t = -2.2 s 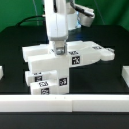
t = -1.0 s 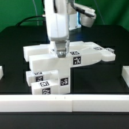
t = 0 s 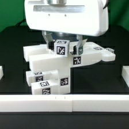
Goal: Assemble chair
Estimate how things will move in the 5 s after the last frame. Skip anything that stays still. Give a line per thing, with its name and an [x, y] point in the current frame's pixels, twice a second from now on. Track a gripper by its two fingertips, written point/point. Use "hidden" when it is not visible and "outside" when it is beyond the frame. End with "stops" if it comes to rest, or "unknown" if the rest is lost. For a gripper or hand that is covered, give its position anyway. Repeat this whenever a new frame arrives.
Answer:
white chair assembly: [64, 64] [64, 64] [64, 64] [65, 64] [65, 64] [66, 64] [67, 64] [69, 65] [71, 65] stops
white tagged cube nut: [62, 48] [62, 48] [62, 48] [62, 48] [63, 48] [64, 48] [66, 48] [68, 49] [69, 49] stops
gripper: [54, 49]/[76, 53] [50, 50]/[77, 52] [54, 50]/[71, 51] [57, 50]/[68, 51] [58, 50]/[68, 52] [60, 50]/[67, 52] [64, 49]/[67, 52] [67, 50]/[65, 53] [72, 50]/[67, 53] [72, 48]/[69, 55] [67, 49]/[75, 54]

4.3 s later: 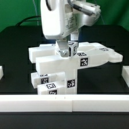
white chair assembly: [71, 65] [71, 65] [71, 65] [70, 65] [70, 65] [70, 65] [68, 64] [67, 64] [69, 64] [70, 65] [72, 65]
white tagged cube nut: [69, 49] [69, 49] [69, 49] [69, 49] [67, 49] [65, 49] [61, 48] [60, 48] [60, 48] [62, 49] [62, 49]
gripper: [74, 48]/[67, 55] [68, 49]/[73, 55] [61, 49]/[79, 53] [57, 50]/[82, 53] [64, 51]/[75, 52] [64, 51]/[72, 52] [60, 50]/[64, 52] [61, 49]/[62, 52] [63, 49]/[61, 52] [66, 50]/[62, 52] [70, 45]/[62, 50]

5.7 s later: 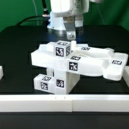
gripper: [78, 34]/[73, 38] [89, 27]/[94, 30] [95, 26]/[98, 28] [105, 30]/[118, 31] [104, 30]/[124, 31] [103, 32]/[128, 31] [116, 33]/outside [111, 33]/outside [110, 36]/outside [112, 37]/outside [116, 38]/outside

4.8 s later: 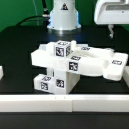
white tagged cube nut: [109, 53] [109, 53] [109, 53] [109, 53] [109, 53] [109, 53] [108, 53] [106, 49] [103, 39] [91, 33] [84, 30]
gripper: [116, 38]/outside [115, 38]/outside [110, 41]/[128, 40] [107, 44]/[124, 43] [102, 50]/[118, 49] [99, 53]/[115, 52] [103, 54]/[111, 53] [102, 51]/[109, 51] [99, 35]/[107, 34] [89, 35]/[98, 34] [81, 31]/[90, 29]

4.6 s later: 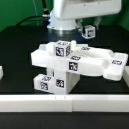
white tagged cube nut: [89, 32] [82, 29] [76, 27] [72, 25] [70, 26] [70, 28] [70, 32] [72, 36] [74, 36] [73, 37] [72, 38]
gripper: [85, 33]/[93, 31] [81, 31]/[90, 29] [67, 25]/[76, 23] [64, 23]/[74, 22] [63, 26]/[73, 24] [66, 30]/[76, 29] [64, 32]/[75, 30] [67, 36]/[77, 35] [67, 36]/[77, 35] [68, 37]/[78, 36] [66, 38]/[76, 37]

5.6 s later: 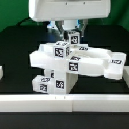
gripper: [66, 38]/[76, 37] [66, 38]/[77, 37] [66, 38]/[77, 38] [66, 38]/[78, 38] [66, 37]/[79, 39] [60, 37]/[85, 38] [61, 39]/[86, 38] [60, 40]/[82, 38] [61, 41]/[78, 38] [65, 40]/[74, 39] [65, 40]/[75, 39]

